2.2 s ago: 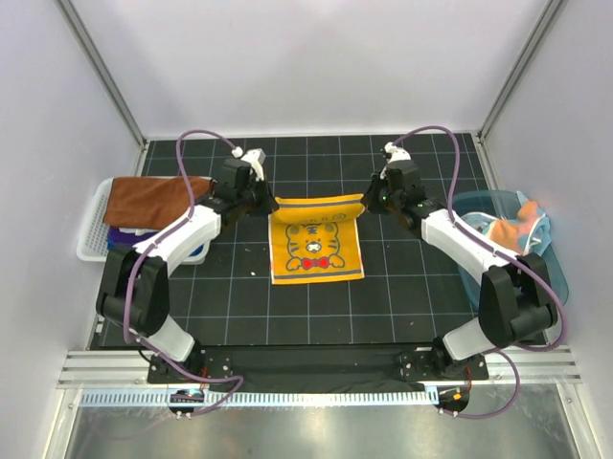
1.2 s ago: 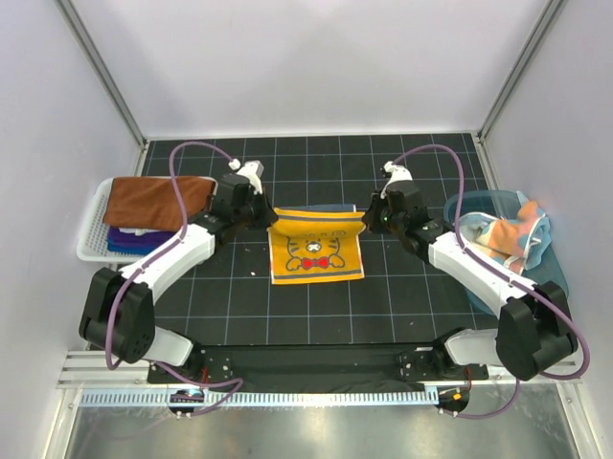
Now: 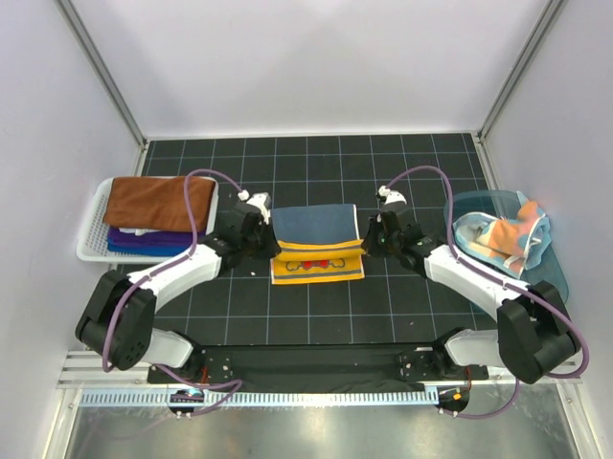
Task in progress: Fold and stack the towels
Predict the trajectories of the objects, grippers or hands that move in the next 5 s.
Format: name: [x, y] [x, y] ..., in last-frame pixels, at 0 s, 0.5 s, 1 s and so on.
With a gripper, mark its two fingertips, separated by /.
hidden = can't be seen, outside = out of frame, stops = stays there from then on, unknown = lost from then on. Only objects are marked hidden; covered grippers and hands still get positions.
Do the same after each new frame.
robot's right gripper: [363, 245]/[363, 245] [362, 257]/[365, 258] [360, 254]/[371, 255] [357, 251]/[368, 251] [357, 249]/[368, 250] [360, 255]/[371, 255] [361, 252]/[372, 253] [362, 262]/[373, 263] [359, 261]/[370, 262] [361, 260]/[365, 261] [362, 258]/[363, 258]

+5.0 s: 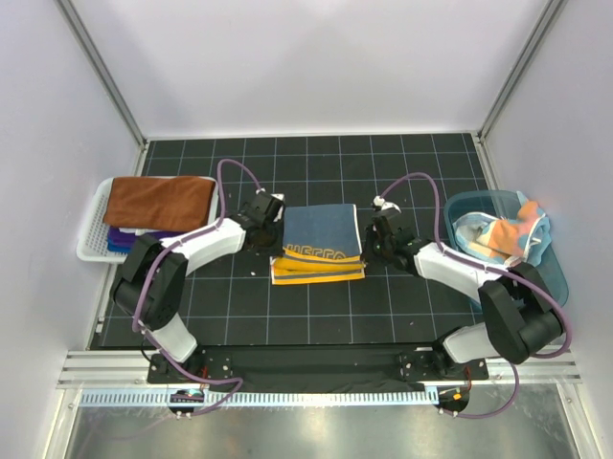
yellow and blue tiger towel: [316, 243] [316, 242] [312, 208] [312, 212] [313, 228] [314, 236] [314, 239] [315, 242] [315, 244] stops
robot's left gripper: [281, 255]/[281, 255] [283, 221]/[283, 221] [268, 137]/[268, 137] [269, 148]/[269, 148] [270, 187]/[270, 187] [273, 220]/[273, 220] [274, 230]/[274, 230] [274, 244]/[274, 244] [274, 256]/[274, 256] [274, 253]/[274, 253] [274, 270]/[277, 270]
robot's right gripper: [362, 257]/[362, 257] [359, 215]/[360, 216] [355, 140]/[355, 140] [352, 143]/[352, 143] [358, 184]/[358, 184] [362, 218]/[363, 218] [364, 227]/[364, 227] [365, 244]/[365, 244] [364, 252]/[364, 252] [365, 251]/[365, 251] [364, 265]/[365, 266]

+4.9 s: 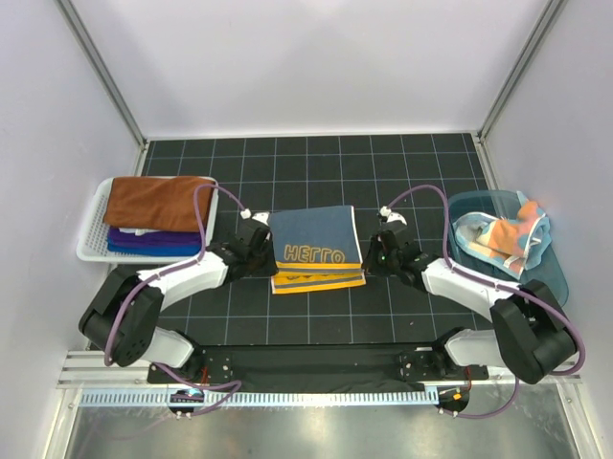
yellow and blue tiger towel: [316, 249] [316, 250] [316, 250] [316, 250] [322, 252] [327, 263] stops
robot's left gripper: [275, 269]/[276, 269] [269, 264]/[276, 264] [276, 264]/[281, 263] [277, 278]/[281, 278] [281, 278]/[286, 278] [286, 292]/[291, 292] [285, 250]/[295, 250] [296, 227]/[304, 227] [295, 230]/[303, 230] [289, 227]/[297, 227] [275, 224]/[283, 224]
robot's right gripper: [364, 265]/[365, 265] [364, 262]/[373, 263] [362, 259]/[371, 260] [360, 278]/[367, 278] [366, 285]/[369, 285] [374, 292]/[385, 294] [356, 250]/[363, 251] [326, 223]/[326, 223] [332, 226]/[332, 226] [344, 223]/[344, 223] [355, 223]/[355, 223]

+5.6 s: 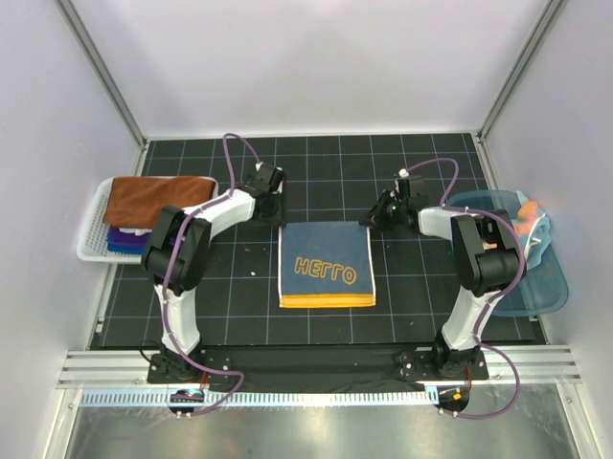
yellow and blue tiger towel: [326, 265] [326, 265] [326, 265] [326, 265] [326, 265] [326, 265] [326, 263] [325, 256] [322, 241] [321, 247] [321, 254]
robot's left gripper: [271, 225]/[283, 225] [274, 226]/[286, 226] [276, 230]/[287, 229] [278, 229]/[287, 228] [278, 229]/[287, 228] [281, 228]/[287, 227] [284, 227]/[286, 226] [283, 216]/[283, 216] [282, 198]/[282, 198] [279, 211]/[279, 211] [274, 234]/[274, 234]
robot's right gripper: [361, 222]/[362, 222] [371, 219]/[375, 220] [368, 221]/[373, 223] [366, 225]/[373, 227] [363, 224]/[370, 226] [363, 223]/[369, 224] [364, 222]/[366, 223] [365, 214]/[366, 214] [366, 204]/[367, 204] [369, 217]/[370, 217] [366, 237]/[367, 237]

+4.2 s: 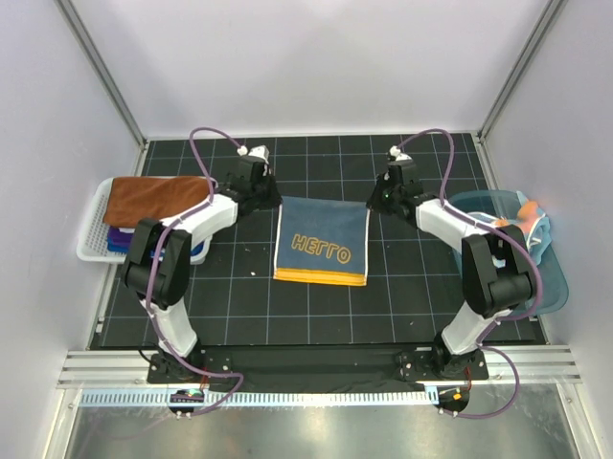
yellow and blue tiger towel: [322, 241] [321, 251] [321, 255] stops
robot's left gripper: [281, 200]/[281, 200] [275, 225]/[275, 225] [274, 240]/[274, 240] [273, 247]/[273, 247] [271, 255]/[276, 254] [271, 248]/[278, 247] [277, 260]/[283, 259] [274, 264]/[279, 264] [274, 265]/[280, 264] [276, 265]/[278, 265] [277, 261]/[277, 261]
robot's right gripper: [369, 204]/[370, 204] [366, 230]/[366, 230] [368, 244]/[369, 244] [368, 255]/[368, 255] [365, 262]/[374, 263] [364, 261]/[375, 262] [363, 267]/[368, 267] [364, 269]/[368, 269] [363, 272]/[369, 272] [366, 273]/[368, 273] [368, 267]/[368, 267]

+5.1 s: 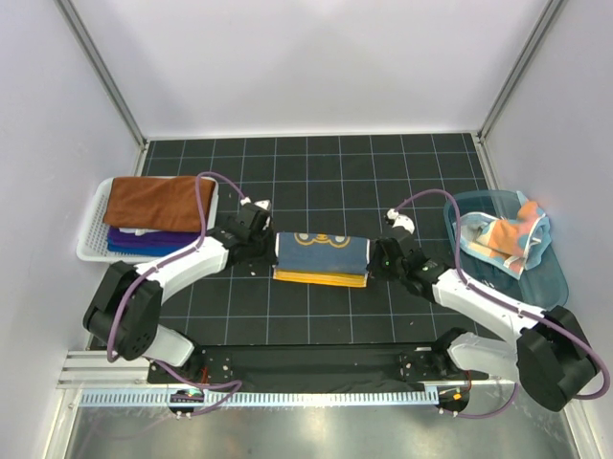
yellow and blue tiger towel: [321, 260] [322, 260] [322, 261] [322, 261] [323, 262] [323, 262] [325, 261] [322, 262] [286, 252] [268, 247] [262, 245]
robot's left gripper: [276, 261]/[277, 261] [275, 260]/[275, 260] [270, 267]/[278, 266] [269, 242]/[286, 241] [269, 260]/[286, 259] [274, 261]/[290, 258] [278, 258]/[289, 255] [287, 255]/[287, 255] [249, 234]/[249, 234] [228, 221]/[228, 221] [223, 231]/[235, 231]
robot's right gripper: [369, 267]/[369, 267] [369, 270]/[369, 270] [368, 281]/[375, 282] [362, 259]/[367, 259] [362, 281]/[366, 282] [361, 280]/[366, 280] [362, 280]/[367, 281] [365, 279]/[369, 279] [363, 266]/[367, 266] [354, 268]/[358, 268] [319, 246]/[332, 248]

